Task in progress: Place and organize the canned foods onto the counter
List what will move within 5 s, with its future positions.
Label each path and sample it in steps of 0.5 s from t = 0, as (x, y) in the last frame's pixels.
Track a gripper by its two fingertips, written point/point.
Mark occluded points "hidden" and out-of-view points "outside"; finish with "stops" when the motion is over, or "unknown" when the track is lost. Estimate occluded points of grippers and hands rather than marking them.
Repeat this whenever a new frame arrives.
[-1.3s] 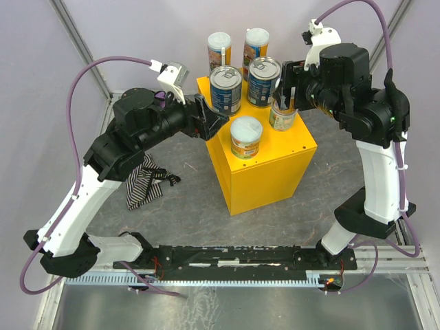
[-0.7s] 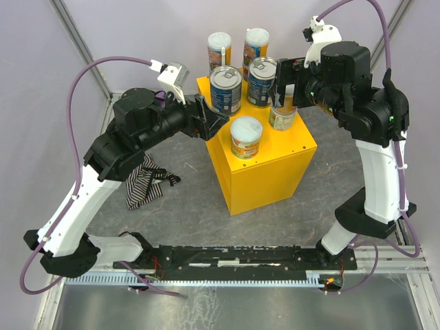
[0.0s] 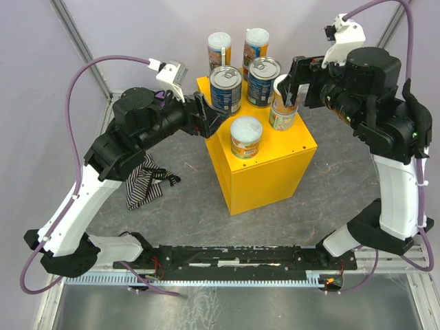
orange can with pale plastic lid: (245, 137) (245, 137) (245, 137) (245, 137) (245, 136) (243, 133) (241, 130) stops
robot's left gripper: (207, 105)/(228, 114) (195, 99)/(217, 105) (180, 101)/(203, 103) (181, 103)/(203, 105) (180, 104)/(202, 106) (179, 104)/(201, 106) (180, 106)/(201, 107) (150, 106)/(173, 101) (136, 100)/(162, 95) (120, 99)/(142, 91) (137, 118)/(158, 112)
robot's right gripper: (280, 84)/(312, 79) (277, 84)/(310, 71) (233, 131)/(250, 115) (254, 146)/(254, 146) (251, 149)/(251, 149) (249, 144)/(249, 144) (247, 142)/(247, 142) (256, 136)/(256, 136) (286, 91)/(296, 86) (326, 51)/(342, 51) (339, 101)/(366, 110)

